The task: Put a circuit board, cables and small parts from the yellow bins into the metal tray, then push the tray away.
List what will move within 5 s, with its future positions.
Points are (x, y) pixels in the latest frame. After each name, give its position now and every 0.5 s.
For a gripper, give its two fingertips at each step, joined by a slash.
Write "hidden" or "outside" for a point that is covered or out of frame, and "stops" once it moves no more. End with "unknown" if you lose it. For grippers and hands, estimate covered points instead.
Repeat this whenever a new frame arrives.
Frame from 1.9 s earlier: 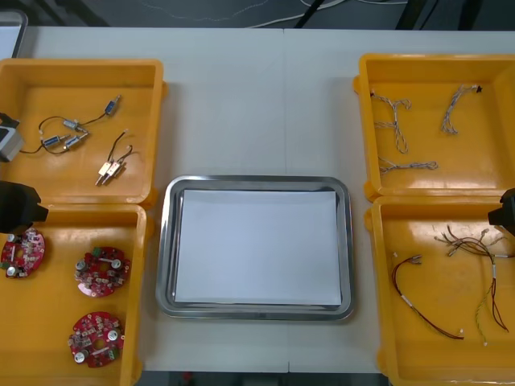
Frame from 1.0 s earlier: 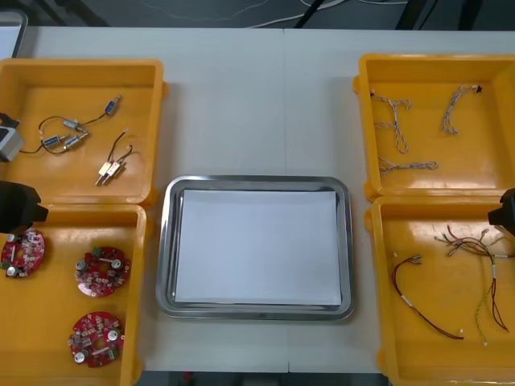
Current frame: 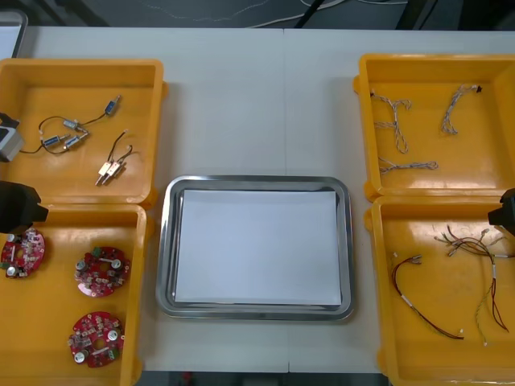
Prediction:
robot's left gripper: (44, 215)/(14, 211) (44, 215)/(14, 211) (44, 215)/(14, 211) (44, 215)/(14, 211) (45, 219)/(15, 214) (49, 224)/(20, 220) (7, 286)/outside (21, 299)/outside (46, 302)/(16, 304) (63, 318)/(34, 320) (64, 334)/(35, 337)
robot's right gripper: (491, 220)/outside (491, 220)/outside (491, 220)/outside (491, 220)/outside (491, 220)/outside (490, 231)/outside (493, 238)/outside (500, 254)/outside (502, 256)/outside (500, 257)/outside (490, 264)/outside

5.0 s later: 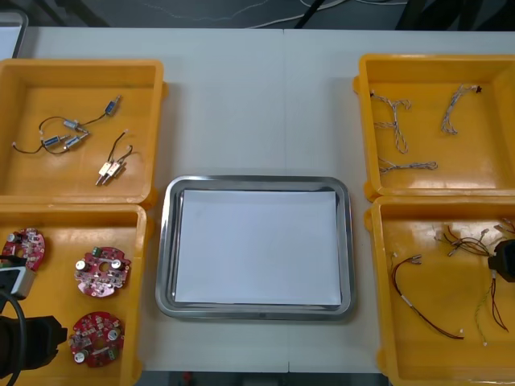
red, black and yellow cable bundle: (486, 275) (486, 275) (486, 275) (484, 274) (482, 276) (479, 269) (477, 262) (469, 233) (461, 227) (454, 229) (451, 229)
robot's left gripper: (64, 334)/(35, 337) (78, 338)/(49, 341) (86, 340)/(57, 344) (88, 342)/(59, 346) (92, 355)/(62, 359) (91, 359)/(62, 362) (90, 363)/(60, 367) (93, 355)/(64, 358) (96, 359)/(67, 362) (95, 356)/(68, 359) (96, 350)/(71, 352)
robot's right gripper: (490, 264)/outside (478, 267)/(506, 268) (475, 269)/(496, 271) (484, 270)/(485, 270) (487, 274)/(488, 274) (504, 265)/(505, 265) (490, 258)/(491, 258) (480, 226)/(481, 226) (461, 222)/(462, 222) (456, 225)/(457, 225) (456, 225)/(457, 225)

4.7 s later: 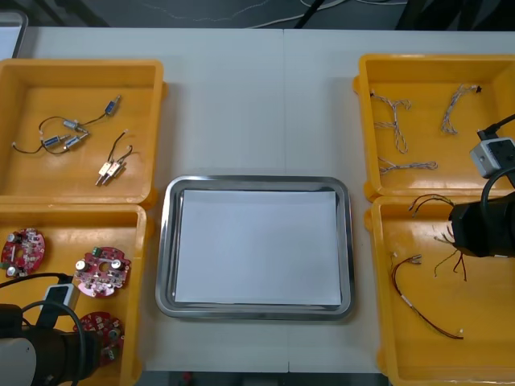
round red circuit board: (97, 339) (97, 339) (97, 339) (93, 338) (88, 336) (69, 319) (60, 313) (56, 310) (57, 303) stops
robot's left gripper: (97, 350)/(70, 353) (96, 350)/(71, 352) (95, 350)/(73, 352) (88, 351)/(79, 352) (76, 348)/(67, 349) (60, 328)/(51, 329) (45, 329)/(36, 330) (44, 317)/(35, 318) (52, 313)/(28, 316) (37, 325)/(9, 327) (63, 306)/(37, 311)

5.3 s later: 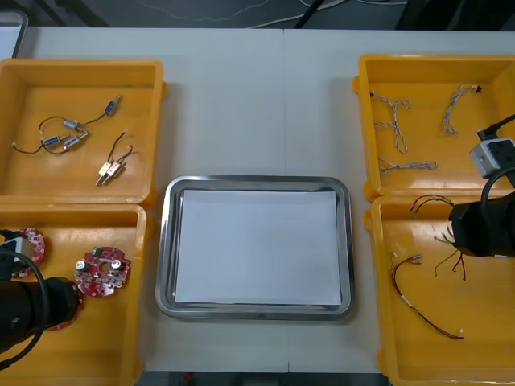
round red circuit board: (56, 303) (56, 303) (56, 303) (56, 303) (56, 303) (56, 303) (55, 303) (55, 303) (55, 303) (50, 303) (28, 294)
robot's left gripper: (75, 301)/(51, 311) (73, 306)/(49, 317) (72, 310)/(50, 320) (78, 316)/(57, 325) (76, 316)/(55, 324) (80, 317)/(59, 325) (79, 320)/(58, 328) (79, 319)/(59, 327) (79, 315)/(61, 322) (72, 317)/(68, 318) (44, 308)/(39, 310)

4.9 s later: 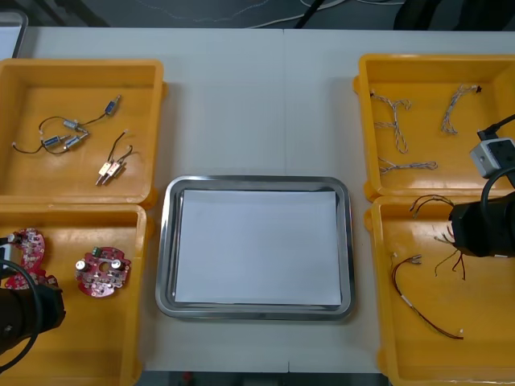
round red circuit board: (32, 298) (11, 278) (52, 252) (93, 225) (130, 230) (159, 236) (172, 253) (184, 257) (196, 261) hidden hidden
robot's left gripper: (50, 311)/(45, 312) (25, 298)/(20, 299) (60, 249)/(55, 250) (110, 247)/(106, 248) (147, 253)/(142, 253) (172, 261)/(168, 261) (180, 276)/(175, 276) (194, 271)/(189, 271) (208, 281)/(204, 281) (214, 288)/(210, 288) (214, 285)/(210, 285)

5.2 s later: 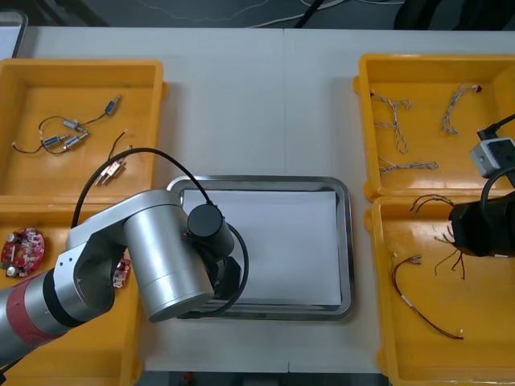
red, black and yellow cable bundle: (451, 229) (451, 229) (451, 229) (450, 230) (432, 227) (390, 219) (344, 236) (327, 265) (314, 270) (301, 276) (285, 284)
robot's left gripper: (214, 284)/(210, 284) (225, 285)/(200, 283) (226, 292)/(198, 289) (209, 260)/(179, 261) (160, 214)/(129, 219) (118, 180)/(87, 182) (85, 161)/(54, 163) (75, 163)/(46, 157) (74, 161)/(44, 155) (71, 155)/(42, 150) (89, 152)/(61, 150)
robot's right gripper: (456, 225)/(457, 225) (456, 225)/(457, 225) (456, 225)/(457, 225) (456, 225)/(457, 225) (442, 220)/(443, 219) (391, 211)/(392, 211) (344, 232)/(345, 231) (326, 260)/(326, 259) (318, 262)/(318, 261) (296, 270)/(297, 269) (281, 281)/(281, 280)

